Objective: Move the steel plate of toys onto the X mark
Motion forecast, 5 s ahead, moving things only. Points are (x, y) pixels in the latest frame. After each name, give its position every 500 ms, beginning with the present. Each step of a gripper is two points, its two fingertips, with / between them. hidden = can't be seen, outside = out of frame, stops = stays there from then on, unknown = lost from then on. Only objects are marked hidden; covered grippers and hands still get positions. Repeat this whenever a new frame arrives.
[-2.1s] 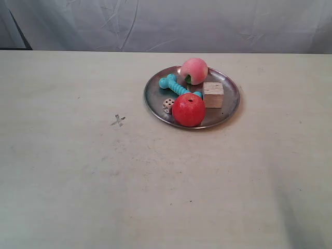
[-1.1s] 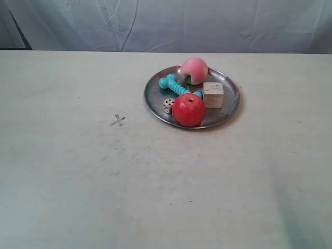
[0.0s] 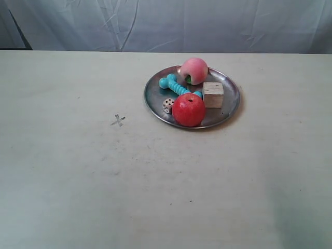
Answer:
round steel plate: (192, 96) (192, 96) (191, 96) (191, 96) (190, 96) (188, 96) (181, 93) (150, 93) (109, 110) (103, 130) (102, 131)
red toy apple: (189, 109) (189, 109) (188, 109) (187, 109) (186, 109) (183, 109) (171, 109) (137, 112) (95, 135) (90, 156) (90, 155)
pink toy peach: (194, 71) (194, 71) (194, 71) (193, 71) (193, 71) (192, 70) (188, 65) (157, 63) (114, 84) (106, 105) (101, 103)
turquoise toy bone: (179, 89) (179, 89) (179, 89) (179, 88) (178, 88) (177, 87) (169, 84) (137, 84) (97, 100) (91, 121) (90, 122)
wooden cube: (213, 95) (213, 95) (213, 95) (212, 95) (211, 94) (209, 95) (201, 93) (170, 93) (131, 112) (126, 129) (125, 129)
small wooden die: (169, 106) (169, 106) (168, 106) (168, 105) (167, 105) (164, 103) (154, 101) (121, 103) (78, 124) (72, 147) (71, 149)
robot's left gripper: outside (81, 32)/(81, 31) (135, 73)/(135, 72) (134, 91)/(145, 86) (145, 100)/(156, 94) (148, 99)/(151, 97) (142, 96)/(145, 94) (105, 94)/(108, 93) (55, 120)/(57, 119) (52, 140)/(55, 139) (44, 143)/(56, 139)
robot's right gripper: outside (288, 85)/(288, 85) (255, 85)/(255, 85) (238, 94)/(248, 105) (224, 94)/(233, 105) (227, 104)/(228, 105) (224, 101)/(224, 101) (192, 100)/(193, 100) (153, 120)/(154, 121) (153, 134)/(154, 135) (152, 132)/(157, 134)

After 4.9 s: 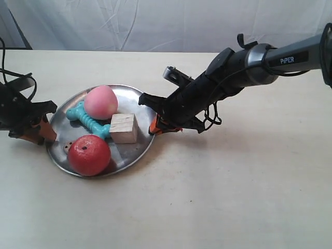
robot's left gripper: (44, 143)/(56, 139) (32, 118)/(39, 115) (31, 82)/(31, 82) (21, 65)/(22, 65) (16, 58)/(17, 58) outside outside outside outside outside outside
robot's right gripper: (153, 132)/(154, 133) (157, 127)/(173, 130) (174, 111)/(192, 111) (200, 99)/(202, 99) (217, 104)/(217, 104) (264, 61)/(264, 61) outside outside stops

